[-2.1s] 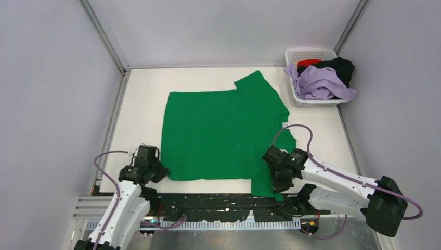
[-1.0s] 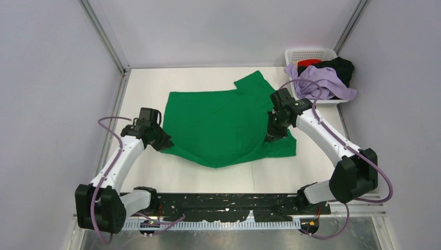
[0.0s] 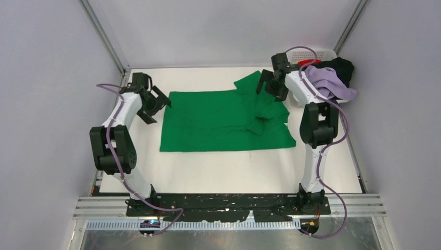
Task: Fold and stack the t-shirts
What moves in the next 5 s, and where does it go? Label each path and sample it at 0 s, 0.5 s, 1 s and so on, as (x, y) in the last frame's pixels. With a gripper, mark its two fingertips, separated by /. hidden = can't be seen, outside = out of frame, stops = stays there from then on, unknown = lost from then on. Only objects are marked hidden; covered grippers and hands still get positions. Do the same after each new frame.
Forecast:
green t-shirt: (229, 118) (229, 118) (229, 118) (227, 117) (227, 117) (227, 117) (238, 134) (247, 147) (245, 149) stops
robot's left gripper: (157, 121)/(170, 107) (175, 138)/(190, 127) (174, 139)/(189, 128) (174, 140)/(189, 129) (173, 134)/(189, 123) (185, 131)/(200, 122) (194, 147)/(209, 139) (199, 163)/(215, 157) (195, 161)/(213, 154) (177, 112)/(195, 106) (181, 116)/(197, 116)
robot's right gripper: (256, 94)/(273, 100) (252, 126)/(269, 129) (245, 128)/(262, 130) (234, 112)/(250, 116) (228, 83)/(242, 88) (249, 116)/(264, 122) (262, 142)/(280, 147) (271, 154)/(290, 158) (269, 144)/(288, 147) (269, 126)/(288, 128) (270, 127)/(289, 129)

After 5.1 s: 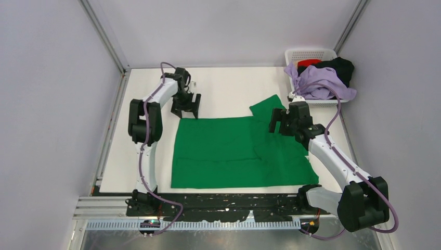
green t-shirt: (244, 149) (244, 149) (244, 149) (244, 149) (244, 149) (244, 149) (244, 150) (244, 152) (243, 159) stops
robot's left gripper: (183, 117)/(197, 118) (190, 120)/(192, 120) (191, 119)/(191, 119) (191, 120)/(191, 120) (191, 119)/(191, 119) (191, 119)/(191, 119) (190, 118)/(191, 118) (189, 127)/(190, 127) (188, 138)/(188, 138) (187, 147)/(188, 147) (176, 153)/(190, 157)
robot's right gripper: (270, 127)/(289, 129) (270, 127)/(290, 129) (266, 115)/(285, 114) (260, 88)/(276, 84) (259, 98)/(274, 97) (267, 100)/(271, 99) (270, 102)/(271, 102) (277, 113)/(278, 113) (286, 130)/(287, 130) (286, 143)/(287, 143) (277, 167)/(291, 165)

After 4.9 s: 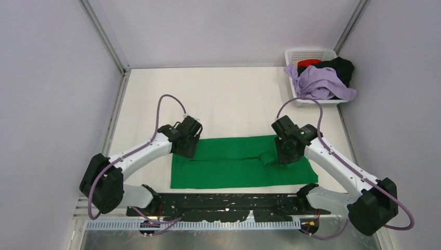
green t-shirt: (243, 162) (243, 162) (243, 161) (236, 138) (235, 129) (236, 127) (236, 127) (236, 128) (235, 131) (233, 135) (234, 124)
robot's left gripper: (180, 152)/(190, 155) (184, 144)/(205, 149) (193, 160)/(212, 164) (213, 169)/(229, 170) (233, 165)/(249, 169) (203, 165)/(220, 170) (199, 172)/(208, 174) (206, 174)/(206, 174) (207, 183)/(207, 183) (210, 180)/(210, 180) (212, 138)/(212, 138)
robot's right gripper: (281, 163)/(288, 162) (272, 158)/(293, 158) (265, 152)/(282, 159) (241, 99)/(256, 105) (229, 82)/(243, 88) (242, 104)/(259, 106) (243, 166)/(259, 164) (247, 181)/(257, 179) (254, 185)/(254, 184) (251, 185)/(252, 184) (250, 144)/(251, 144)

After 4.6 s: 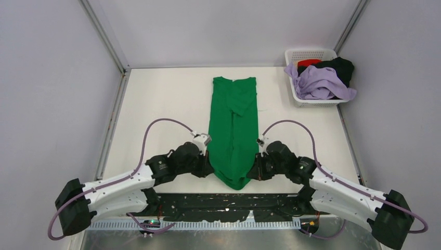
green t-shirt: (234, 131) (234, 122) (234, 114) (234, 114) (234, 113) (234, 113) (234, 113) (232, 121) (228, 135) (227, 134) (224, 132)
robot's left gripper: (213, 169)/(213, 169) (213, 129)/(213, 129) (214, 116)/(214, 116) (213, 115)/(213, 115) (202, 120)/(219, 119) (197, 147)/(212, 144) (206, 144)/(212, 143) (209, 148)/(210, 148) (204, 166)/(204, 166) (196, 135)/(197, 135) (195, 122)/(195, 122)
robot's right gripper: (248, 176)/(249, 176) (250, 135)/(251, 135) (252, 121)/(253, 121) (253, 121)/(254, 122) (249, 117)/(265, 122) (247, 147)/(263, 149) (249, 148)/(258, 148) (253, 153)/(254, 153) (257, 166)/(258, 165) (253, 139)/(253, 138) (249, 123)/(250, 124)

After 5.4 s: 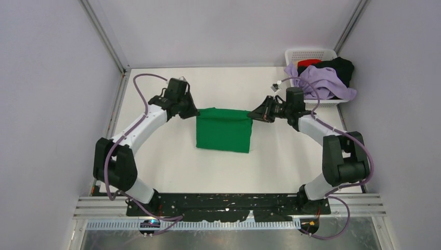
green t-shirt: (224, 130) (227, 126) (227, 126) (227, 126) (227, 126) (228, 125) (214, 116) (188, 95) (169, 88) (154, 84) (146, 85)
robot's left gripper: (197, 113)/(198, 113) (206, 106)/(206, 106) (199, 105)/(215, 98) (200, 116)/(217, 111) (205, 120)/(214, 118) (213, 121)/(213, 121) (196, 106)/(197, 106) (172, 88)/(172, 88) (150, 81)/(151, 81) (133, 73)/(133, 72) (122, 72)/(140, 68)
robot's right gripper: (249, 116)/(249, 116) (252, 113)/(253, 113) (249, 102)/(258, 110) (243, 123)/(255, 127) (256, 124)/(271, 125) (263, 128)/(280, 127) (268, 129)/(286, 128) (271, 128)/(289, 128) (271, 128)/(289, 129) stops

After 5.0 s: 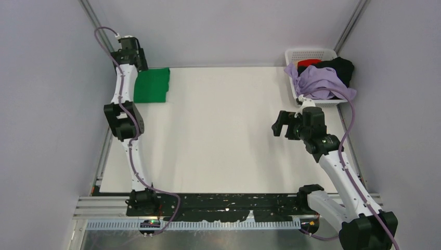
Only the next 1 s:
robot's left gripper: (122, 71)/(141, 68) (154, 101)/(174, 95) (167, 127)/(186, 123)

